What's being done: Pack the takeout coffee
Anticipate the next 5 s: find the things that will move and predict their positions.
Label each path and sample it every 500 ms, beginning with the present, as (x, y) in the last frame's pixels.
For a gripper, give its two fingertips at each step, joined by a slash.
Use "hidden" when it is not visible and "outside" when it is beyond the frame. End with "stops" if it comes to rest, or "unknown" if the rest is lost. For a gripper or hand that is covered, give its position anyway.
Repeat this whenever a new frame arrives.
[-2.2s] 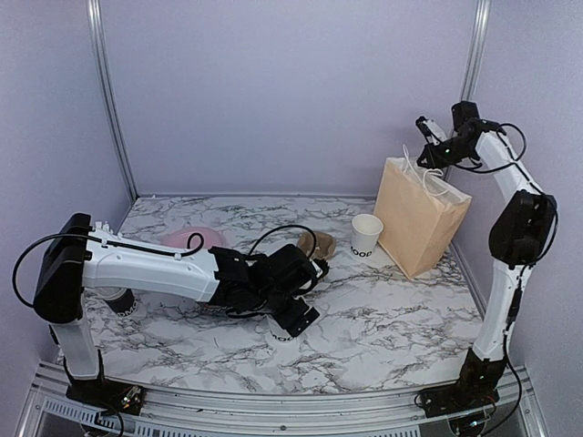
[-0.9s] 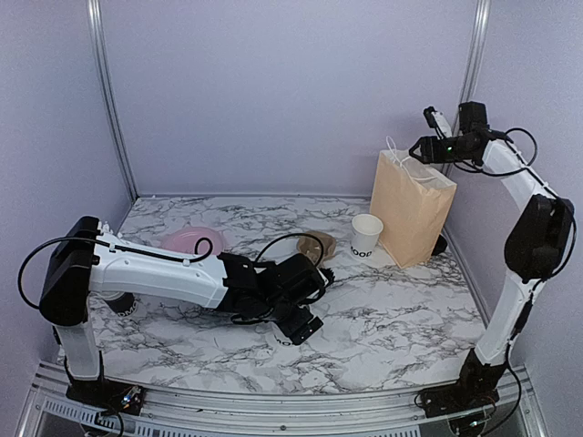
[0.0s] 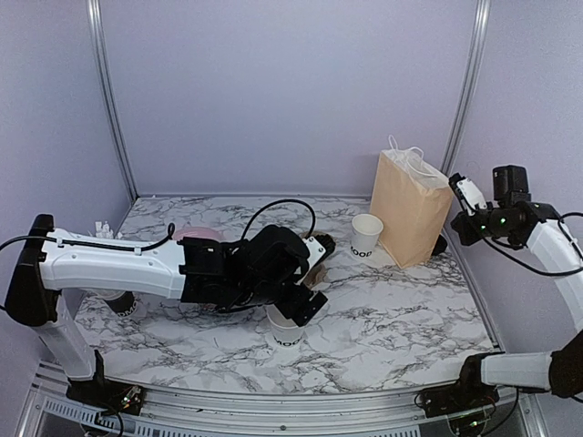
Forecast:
brown paper bag: (411, 208) (404, 201) (397, 194) (393, 190) stops
black cup lid: (435, 243) (435, 243) (435, 243) (435, 243) (435, 243) (435, 243) (435, 243) (434, 240) (410, 230) (384, 228) (367, 227)
robot's left gripper: (293, 270)/(324, 303) (290, 267)/(321, 300) (289, 268)/(320, 301) (290, 270)/(321, 303) (290, 270)/(321, 303) (290, 271)/(321, 304) (290, 272)/(321, 304) (289, 274)/(320, 306) (292, 267)/(324, 299) (331, 217)/(365, 254) (349, 216)/(380, 250)
robot's right gripper: (452, 224)/(453, 223) (421, 217)/(421, 217) (418, 229)/(426, 224) (426, 238)/(437, 231) (424, 244)/(432, 239) (426, 244)/(430, 241) (426, 246)/(431, 243) (425, 246)/(427, 245) (410, 235)/(411, 234) (377, 234)/(375, 233) (375, 236)/(374, 235)

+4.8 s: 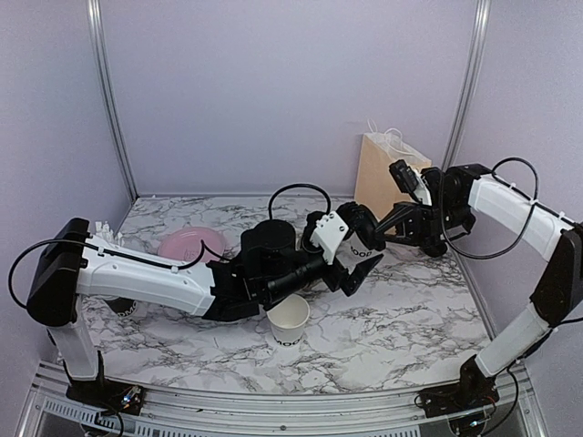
black cup lid: (367, 228) (367, 227) (358, 236) (314, 280) (299, 306) (297, 308) (295, 307) (290, 307) (282, 310) stops
robot's left gripper: (347, 219)/(380, 256) (352, 218)/(378, 247) (342, 226)/(365, 251) (294, 271)/(317, 295) (271, 292)/(293, 318) (270, 287)/(295, 315) (237, 284)/(265, 308) (210, 306)/(239, 325) (211, 295)/(243, 312) (229, 287)/(256, 283) (246, 299)/(264, 291)
robot's right gripper: (375, 236)/(373, 235) (376, 235)/(374, 234) (380, 234)/(370, 227) (363, 249)/(371, 235) (355, 261)/(361, 247) (352, 274)/(355, 258) (329, 291)/(329, 278) (310, 301)/(309, 287) (306, 307)/(306, 292) (313, 292)/(315, 284) (308, 305)/(309, 300)

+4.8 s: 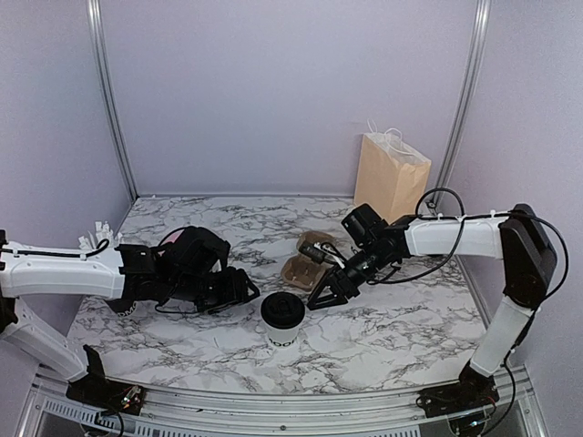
white paper cup: (283, 324) (283, 324) (281, 324) (289, 323) (298, 327) (307, 332) (314, 336) (316, 340) stops
black cup lid: (282, 310) (282, 310) (279, 309) (287, 306) (297, 309) (307, 318) (314, 325) (318, 332) stops
robot's left gripper: (238, 301)/(258, 294) (256, 307)/(275, 300) (258, 314)/(272, 307) (271, 309)/(283, 303) (283, 311)/(296, 306) (292, 321)/(305, 317) (296, 324)/(309, 321) (293, 329)/(320, 327) (270, 335)/(294, 331) (280, 345)/(298, 341) (285, 346)/(303, 341)
robot's right gripper: (309, 307)/(310, 301) (304, 304)/(304, 300) (302, 313)/(304, 311) (310, 315)/(310, 315) (318, 313)/(318, 314) (317, 309)/(318, 309) (319, 313)/(320, 313) (326, 304)/(323, 302) (348, 302)/(346, 301) (343, 317)/(342, 315) (340, 325)/(338, 323)

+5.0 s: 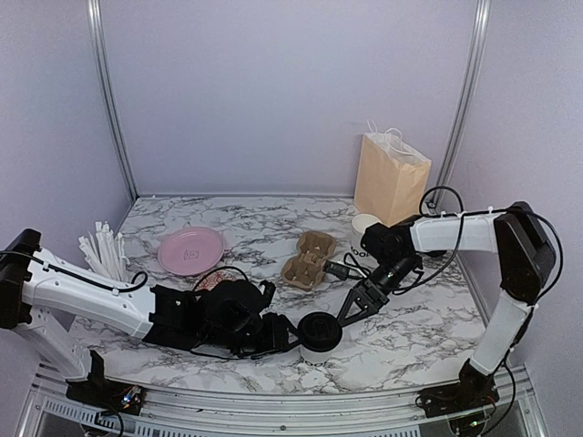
white paper cup: (318, 341) (316, 341) (318, 337) (317, 336) (316, 336) (315, 336) (315, 336) (315, 335) (334, 312) (384, 271) (400, 254)
black cup lid: (320, 331) (318, 334) (319, 328) (317, 326) (316, 327) (316, 327) (316, 327) (316, 326) (336, 300) (386, 258) (404, 241)
robot's left gripper: (285, 346)/(303, 341) (294, 363)/(308, 356) (302, 354)/(322, 351) (282, 319)/(313, 328) (230, 223)/(275, 229) (229, 230)/(273, 236) (232, 233)/(275, 239) (233, 234)/(276, 241) (235, 236)/(277, 243) stops
robot's right gripper: (340, 325)/(338, 323) (335, 324)/(335, 325) (337, 319)/(337, 319) (357, 291)/(354, 277) (334, 323)/(319, 286) (324, 336)/(311, 304) (322, 339)/(310, 309) (321, 339)/(309, 309) (332, 323)/(324, 296) (393, 259)/(400, 241) (399, 245)/(409, 232)

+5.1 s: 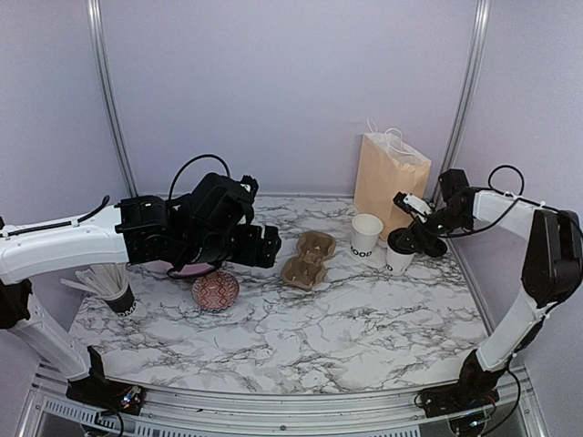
white paper cup: (365, 235) (365, 235) (365, 235) (365, 237) (354, 249) (323, 322) (319, 332) stops
robot's left gripper: (237, 237)/(279, 244) (238, 239)/(280, 246) (237, 246)/(278, 254) (238, 247)/(278, 255) (237, 248)/(278, 256) (216, 240)/(258, 244) (213, 240)/(255, 242) (217, 243)/(258, 246) (224, 242)/(264, 250) (229, 246)/(268, 257) (233, 250)/(272, 262)
robot's right gripper: (398, 246)/(410, 230) (388, 221)/(399, 204) (364, 233)/(373, 218) (362, 238)/(364, 233) (352, 251)/(352, 250) (330, 327)/(330, 327) (324, 341)/(323, 340) (335, 342)/(327, 327) (427, 238)/(431, 230) (441, 251)/(447, 241) (436, 262)/(443, 253)

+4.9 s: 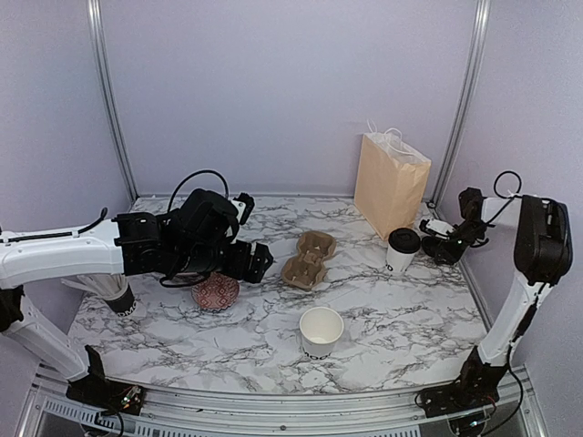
black cup lid: (435, 247) (438, 250) (441, 248) (443, 242) (414, 222) (362, 234) (355, 244) (355, 248) (344, 267) (323, 309) (319, 311)
robot's left gripper: (233, 250)/(271, 261) (236, 254)/(274, 266) (238, 257)/(276, 270) (240, 259)/(277, 271) (273, 245)/(307, 267) (327, 229)/(355, 264) (340, 233)/(361, 271) (344, 237)/(360, 269) (330, 258)/(348, 285) (307, 297)/(326, 322) (303, 300)/(322, 325)
robot's right gripper: (436, 262)/(443, 252) (434, 261)/(440, 253) (434, 257)/(437, 254) (436, 248)/(437, 247) (419, 234)/(419, 233) (370, 252)/(369, 250) (368, 263)/(366, 261) (369, 268)/(365, 264) (382, 274)/(376, 260) (369, 280)/(373, 267) (368, 282)/(372, 270)

